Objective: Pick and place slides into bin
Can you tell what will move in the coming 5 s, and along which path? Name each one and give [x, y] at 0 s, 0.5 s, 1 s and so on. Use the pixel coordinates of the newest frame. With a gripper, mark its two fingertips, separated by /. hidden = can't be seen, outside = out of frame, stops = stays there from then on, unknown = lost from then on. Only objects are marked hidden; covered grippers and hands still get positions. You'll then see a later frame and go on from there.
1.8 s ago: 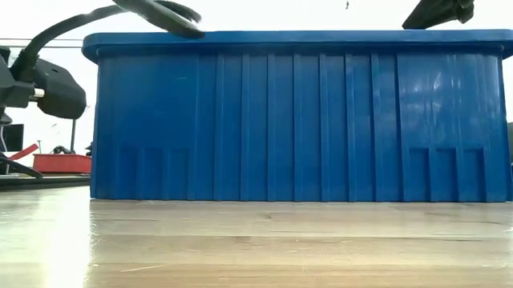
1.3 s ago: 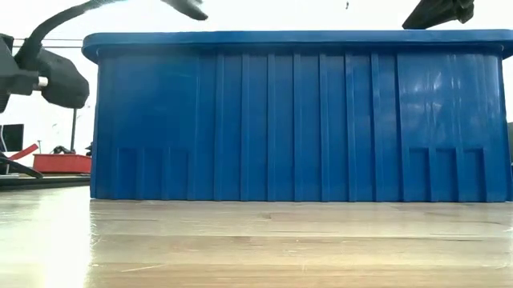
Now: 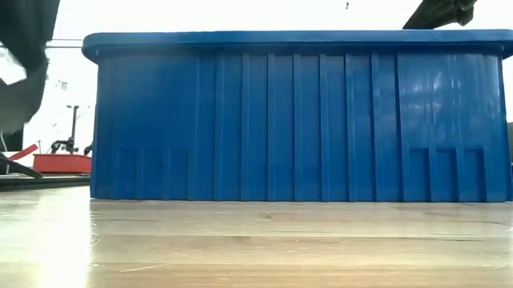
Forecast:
black slide sandal: hidden hidden hidden [264, 5] [301, 20] hidden hidden hidden hidden hidden hidden
left gripper: outside outside outside outside [287, 30]/[297, 22] [259, 57]/[271, 51] [217, 78]/[230, 72] [198, 103]/[211, 98] [196, 124]/[215, 117] [191, 134]/[218, 126] [195, 104]/[220, 92]

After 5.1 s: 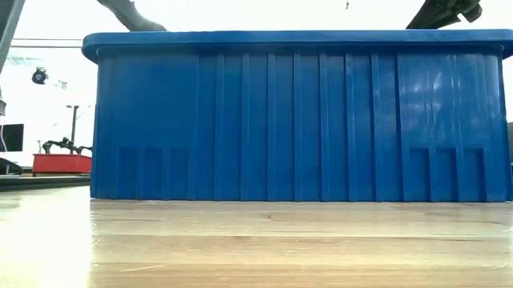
left gripper: [196, 96]/[220, 84] [231, 24]/[239, 10] outside outside outside outside outside outside outside outside outside

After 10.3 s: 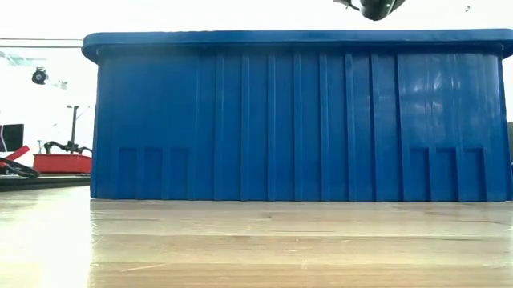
left gripper: outside outside outside [239, 44]/[252, 40] [234, 76]/[248, 72] [246, 96]/[261, 91] [260, 109]/[275, 103] [256, 114]/[277, 105] [248, 106]/[274, 97] [234, 60]/[256, 47] [231, 25]/[250, 3]

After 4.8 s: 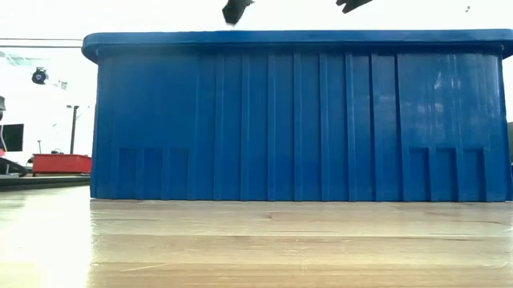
left gripper: [231, 25]/[250, 3] outside outside outside [95, 0]/[94, 50] [101, 0]/[96, 52] [112, 0]/[103, 59] [122, 22]/[111, 72] [124, 29]/[112, 76] stops
right gripper: [337, 3]/[344, 12] [337, 3]/[344, 13] [335, 2]/[342, 13] [334, 1]/[341, 13] outside [398, 0]/[410, 38] [409, 1]/[428, 49] [406, 19]/[426, 61] stops

